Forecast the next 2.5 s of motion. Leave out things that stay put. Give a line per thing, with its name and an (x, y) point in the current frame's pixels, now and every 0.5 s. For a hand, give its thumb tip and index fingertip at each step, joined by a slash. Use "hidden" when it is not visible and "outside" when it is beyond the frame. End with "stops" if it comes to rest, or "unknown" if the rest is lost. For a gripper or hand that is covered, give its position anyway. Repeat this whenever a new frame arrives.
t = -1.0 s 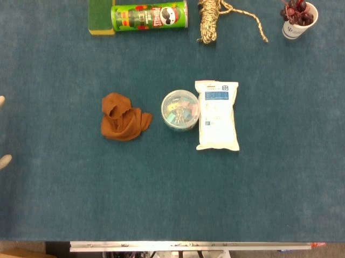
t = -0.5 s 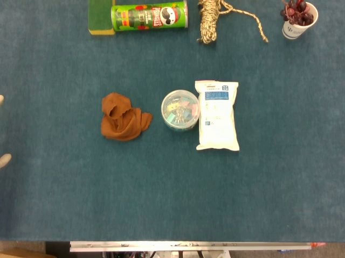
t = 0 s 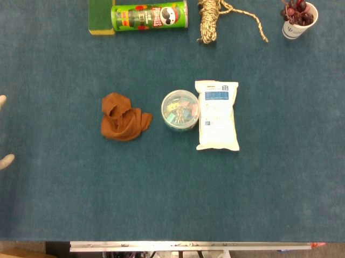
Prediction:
left robot hand: (12, 156)/(4, 97) (6, 141)/(7, 99) (0, 141)/(6, 97) (9, 138)/(21, 96) (35, 135)/(59, 100) (54, 135)/(86, 105)
right robot hand: outside outside outside outside (330, 148)/(299, 116) (308, 160)/(269, 134)

